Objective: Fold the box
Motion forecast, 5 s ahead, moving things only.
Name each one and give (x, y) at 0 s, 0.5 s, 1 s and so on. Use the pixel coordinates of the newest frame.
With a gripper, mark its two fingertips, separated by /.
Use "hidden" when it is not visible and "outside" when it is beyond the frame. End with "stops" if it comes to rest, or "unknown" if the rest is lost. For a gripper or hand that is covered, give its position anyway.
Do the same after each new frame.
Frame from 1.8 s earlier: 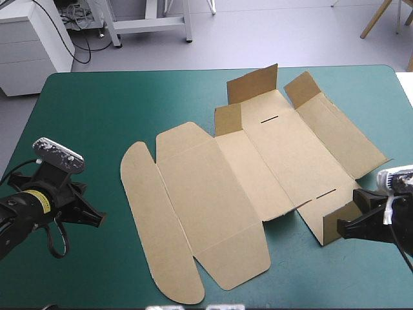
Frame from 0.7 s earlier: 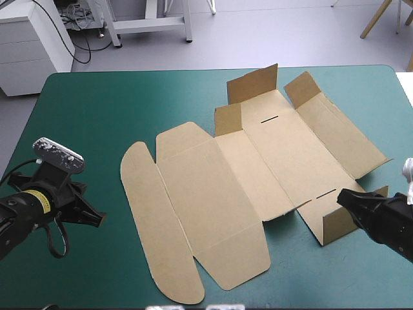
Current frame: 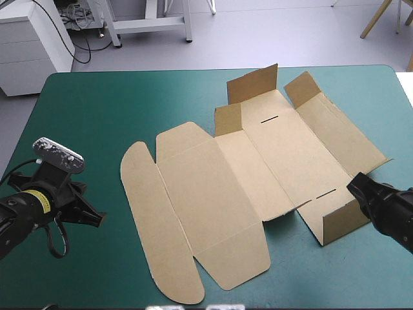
right gripper: (348, 186)/(362, 207) (330, 188)/(343, 208) (314, 185)/(331, 217) (299, 183)/(318, 225) (291, 184)/(311, 224) (281, 188)/(302, 224) (276, 193)/(297, 225) (277, 196)/(294, 223) (278, 203)/(289, 221) (279, 214)/(281, 218) (279, 208)/(281, 212)

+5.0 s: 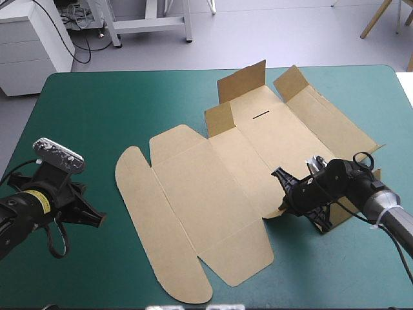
brown cardboard box: (243, 179) (233, 154) (232, 148) (227, 157) (233, 169) (240, 176) (246, 182) (243, 183) (238, 187) (241, 191) (242, 191)
left gripper: (85, 187)/(103, 220) (85, 187)/(103, 220) (80, 183)/(99, 217) (78, 181)/(97, 215) (79, 183)/(99, 217) (80, 185)/(99, 219) stops
right gripper: (279, 209)/(281, 212) (281, 170)/(283, 174) (281, 161)/(284, 165) (278, 168)/(280, 172) (288, 156)/(291, 158) (275, 141)/(278, 141) (261, 128)/(263, 125) (244, 128)/(245, 125) (230, 130)/(230, 126) (224, 133)/(227, 125) (235, 117)/(246, 100)

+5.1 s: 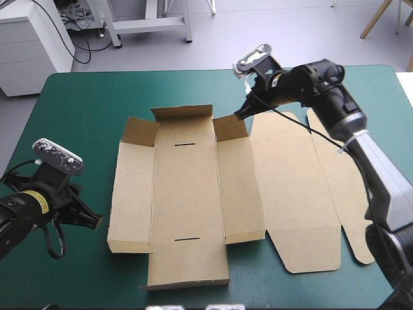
brown cardboard box: (242, 191) (242, 191) (242, 191) (242, 191) (242, 191) (242, 191) (242, 191) (242, 191) (242, 191) (241, 191) (230, 189)
left gripper: (81, 187)/(100, 221) (81, 187)/(100, 221) (85, 175)/(96, 200) (91, 161)/(90, 176) (87, 151)/(79, 159) (78, 154)/(67, 161) (101, 178)/(85, 189) (125, 202)/(102, 216) (152, 201)/(128, 213) (143, 201)/(138, 205) (134, 181)/(131, 184)
right gripper: (237, 115)/(249, 97) (307, 114)/(322, 106) (322, 135)/(339, 125) (327, 159)/(344, 146) (329, 173)/(348, 158) (329, 172)/(348, 158) (328, 172)/(347, 157) (327, 172)/(345, 157) (327, 172)/(345, 157) (327, 171)/(345, 156) (328, 169)/(346, 154)

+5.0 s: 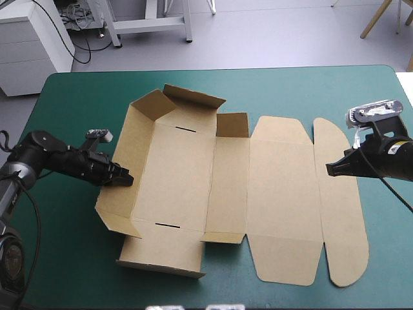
brown cardboard box: (229, 189) (249, 192) (235, 202) (230, 205) (227, 208) stops
left gripper: (134, 180)/(130, 183) (162, 131)/(160, 134) (210, 136)/(210, 140) (206, 146)/(206, 150) (204, 152)/(204, 157) stops
right gripper: (328, 169)/(346, 154) (342, 175)/(362, 149) (345, 177)/(366, 153) (345, 169)/(363, 146) (346, 147)/(357, 126) (335, 104)/(342, 93) (312, 95)/(321, 96) (300, 118)/(308, 118) (300, 143)/(305, 144) (298, 165)/(302, 167) (295, 167)/(299, 169)

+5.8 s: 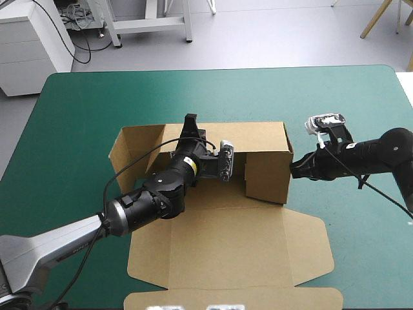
brown cardboard box: (225, 209) (225, 207) (225, 207) (225, 207) (225, 207) (225, 207) (225, 207) (225, 209) (225, 214) (229, 216) (238, 215)
left gripper: (204, 154)/(204, 158) (201, 132)/(202, 175) (197, 143)/(206, 188) (162, 137)/(180, 180) (109, 130)/(128, 168) (88, 141)/(109, 177) (76, 156)/(98, 191) (69, 165)/(91, 200) stops
right gripper: (291, 170)/(295, 172) (292, 170)/(296, 172) (294, 170)/(298, 171) (306, 169)/(310, 155) (313, 173)/(304, 157) (304, 180)/(292, 164) (291, 187)/(281, 172) (281, 190)/(274, 175) (273, 186)/(275, 171) (271, 179)/(278, 166) (276, 169)/(283, 160)

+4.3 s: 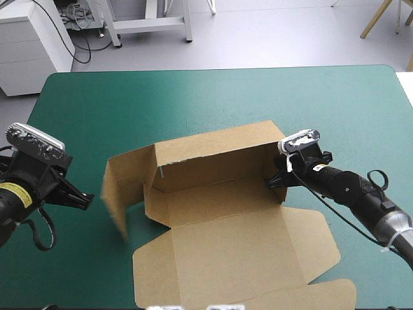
brown cardboard box: (225, 216) (234, 215) (244, 215) (253, 214) (242, 207) (243, 208) (243, 208) (243, 208) (243, 208) (256, 200) (275, 188)
left gripper: (69, 165)/(91, 200) (68, 166)/(90, 201) (68, 167)/(90, 202) (67, 168)/(89, 203) (67, 168)/(89, 203) (66, 167)/(88, 203) (64, 168)/(86, 204) (63, 169)/(85, 205) (63, 169)/(85, 205) (61, 168)/(84, 200) (59, 166)/(83, 194)
right gripper: (269, 183)/(276, 169) (274, 173)/(281, 163) (279, 163)/(286, 157) (284, 153)/(290, 151) (280, 142)/(284, 137) (288, 126)/(284, 109) (298, 124)/(291, 104) (283, 137)/(280, 119) (273, 150)/(280, 140) (291, 142)/(302, 136) (319, 125)/(330, 121)

